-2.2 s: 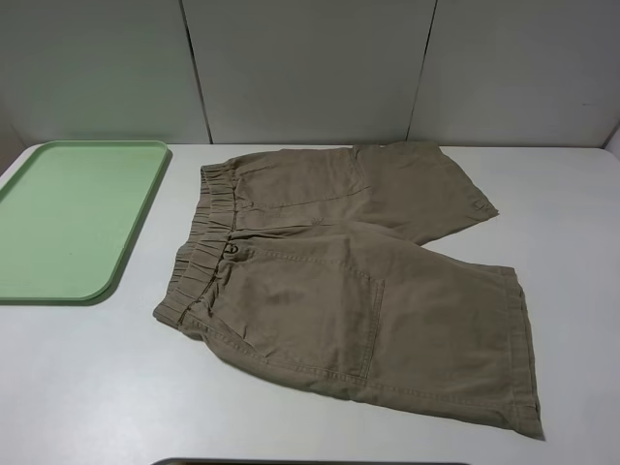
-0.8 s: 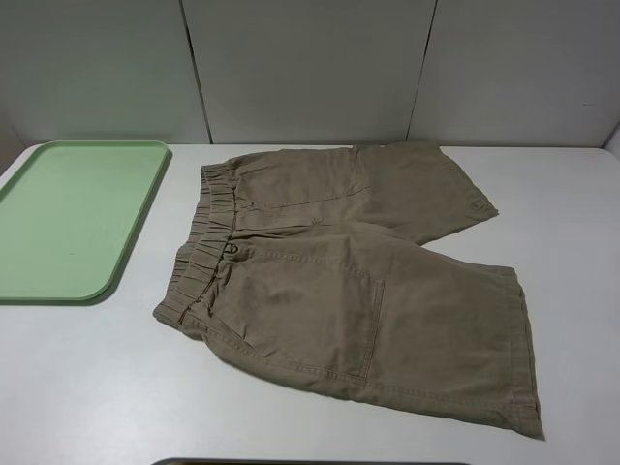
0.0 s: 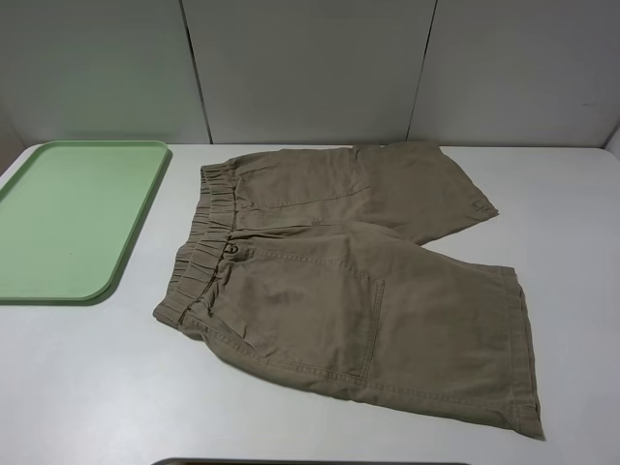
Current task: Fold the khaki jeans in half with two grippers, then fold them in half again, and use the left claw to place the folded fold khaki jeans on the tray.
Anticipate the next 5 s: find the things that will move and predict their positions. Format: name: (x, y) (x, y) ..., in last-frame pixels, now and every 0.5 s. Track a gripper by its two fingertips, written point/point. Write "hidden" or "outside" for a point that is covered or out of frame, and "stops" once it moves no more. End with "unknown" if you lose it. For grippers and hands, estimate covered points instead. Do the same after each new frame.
left gripper: outside outside outside outside outside outside outside outside (105, 214)/(81, 342) (137, 229)/(108, 345) (156, 235)/(126, 347)
right gripper: outside outside outside outside outside (571, 332)/(613, 233) (531, 352)/(552, 239) (529, 374)/(548, 266) (522, 393)/(538, 289) (501, 402)/(515, 300) (491, 410)/(500, 309)

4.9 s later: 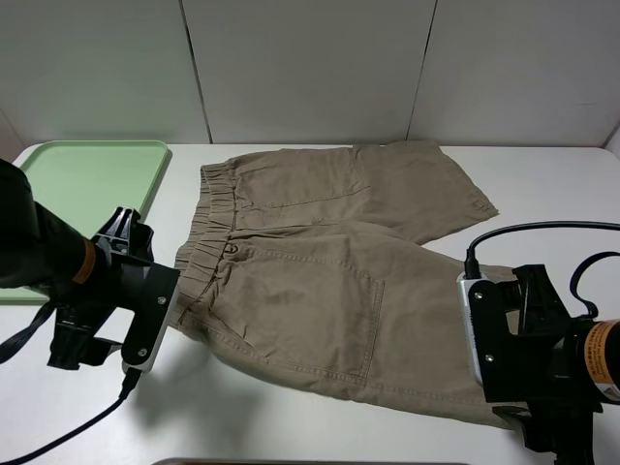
khaki shorts: (354, 281) (354, 281) (354, 281) (354, 281) (354, 281) (354, 281) (354, 281) (354, 279) (354, 278) (351, 276) (343, 270)
left gripper: (152, 232)/(122, 346) (167, 245)/(136, 352) (179, 253)/(148, 357) (181, 252)/(153, 353) (184, 250)/(158, 349) (188, 250)/(163, 347) (192, 249)/(168, 344) (194, 248)/(171, 343) (195, 249)/(173, 340) (193, 257)/(174, 333) (183, 271)/(170, 323)
right gripper: (492, 410)/(501, 308) (487, 414)/(495, 313) (487, 427)/(485, 325) (490, 427)/(484, 325) (492, 427)/(482, 325) (486, 425)/(473, 325) (481, 423)/(463, 325) (473, 395)/(465, 355) (469, 380)/(466, 370) (468, 376)/(466, 366) (467, 365)/(465, 355)

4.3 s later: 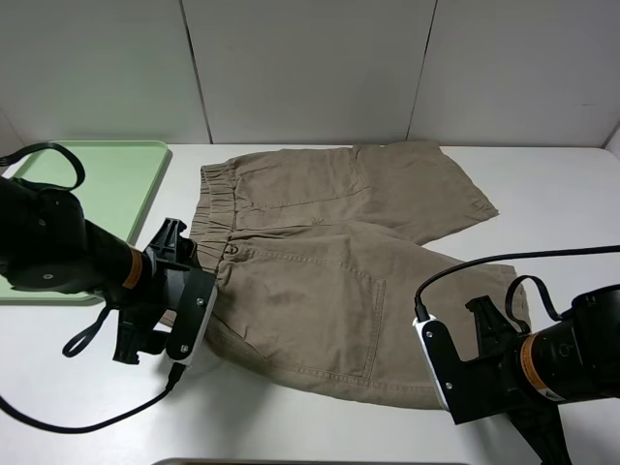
khaki shorts: (354, 278) (346, 272) (338, 266) (331, 260) (311, 241) (319, 210) (316, 201) (313, 200) (310, 200) (307, 200) (305, 202)
left gripper: (197, 252)/(175, 337) (186, 266)/(171, 327) (176, 281)/(167, 316) (166, 295)/(163, 306) (157, 279)/(155, 289) (146, 231)/(143, 239) (155, 188)/(152, 195) (144, 163)/(145, 177) (125, 145)/(133, 165) (106, 126)/(120, 154) (90, 104)/(105, 138)
right gripper: (469, 380)/(466, 370) (468, 369)/(465, 359) (466, 357)/(465, 348) (465, 346)/(464, 337) (428, 251)/(431, 241) (442, 162)/(445, 154) (439, 149)/(442, 141) (442, 138)/(442, 122) (447, 126)/(444, 101) (452, 115)/(445, 80) (474, 99)/(470, 58)

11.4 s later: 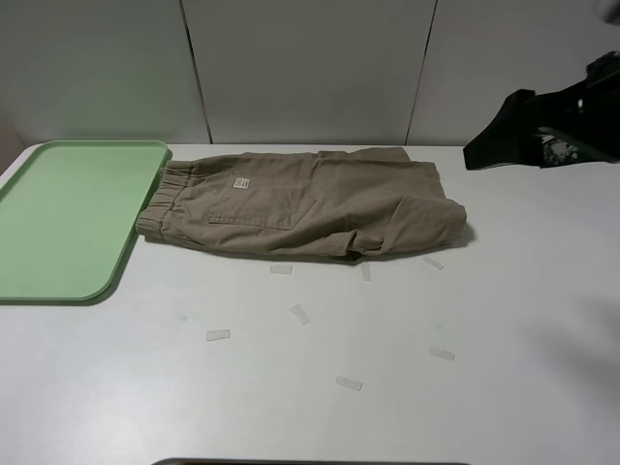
khaki shorts: (302, 204) (302, 204) (302, 204) (302, 204) (302, 204) (302, 205) (300, 206) (299, 210) (378, 222) (422, 227) (402, 225)
right gripper: (467, 165)/(544, 163) (437, 142)/(502, 141) (422, 152)/(480, 152) (411, 171)/(462, 172) (402, 187)/(449, 189) (398, 192)/(445, 195) (383, 196)/(428, 195) (393, 202)/(402, 200) (471, 205)/(478, 204) (501, 199)/(507, 198) (449, 185)/(456, 184)

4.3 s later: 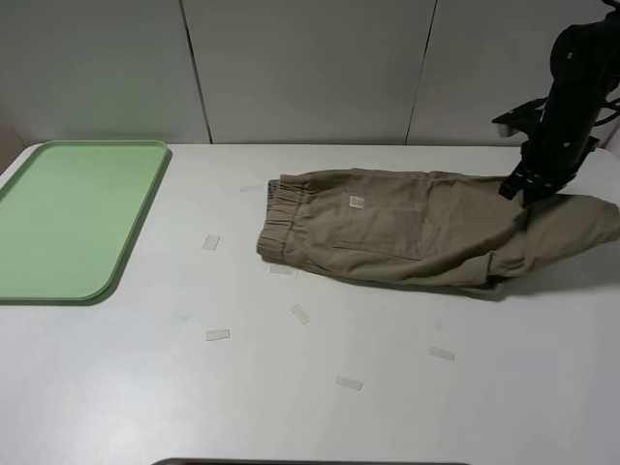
khaki shorts: (431, 229) (411, 226) (390, 223) (369, 221) (355, 219) stops
right gripper: (523, 205)/(530, 204) (472, 192)/(478, 191) (420, 178)/(427, 177) (364, 177)/(371, 176) (321, 183)/(348, 179) (295, 187)/(348, 182) (280, 187)/(343, 182) (319, 161)/(379, 140) (458, 118)/(529, 93) (560, 97)/(610, 75) outside

